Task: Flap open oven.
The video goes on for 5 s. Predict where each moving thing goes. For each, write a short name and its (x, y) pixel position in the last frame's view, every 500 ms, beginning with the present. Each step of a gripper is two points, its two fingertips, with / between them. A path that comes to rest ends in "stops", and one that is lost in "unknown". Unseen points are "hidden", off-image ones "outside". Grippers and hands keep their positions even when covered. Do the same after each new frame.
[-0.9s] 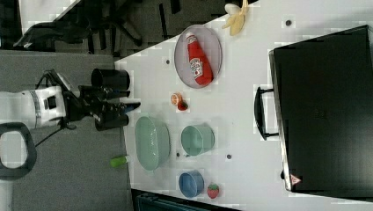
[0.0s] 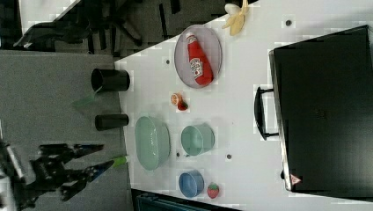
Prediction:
oven door with black handle: (275, 114) (275, 114) (275, 114) (275, 114) (275, 114) (275, 114) (275, 114) (274, 114) (273, 114) (267, 113) (262, 111)
robot gripper: (114, 161)/(104, 146) (140, 153)/(132, 142) (167, 144)/(161, 137) (194, 135)/(189, 132) (223, 129)/(217, 128) (252, 123)/(244, 123) (273, 119)/(264, 120) (274, 118)/(267, 119) (273, 117)/(267, 118) (259, 114)/(255, 115) (249, 112)/(245, 113)

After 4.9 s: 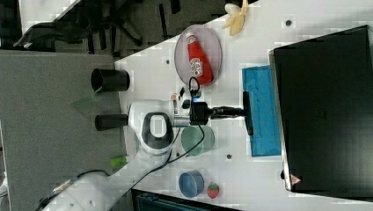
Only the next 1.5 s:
robot gripper: (249, 112)/(246, 113) (246, 111)/(241, 112) (242, 110)/(236, 111) (238, 109)/(231, 110)

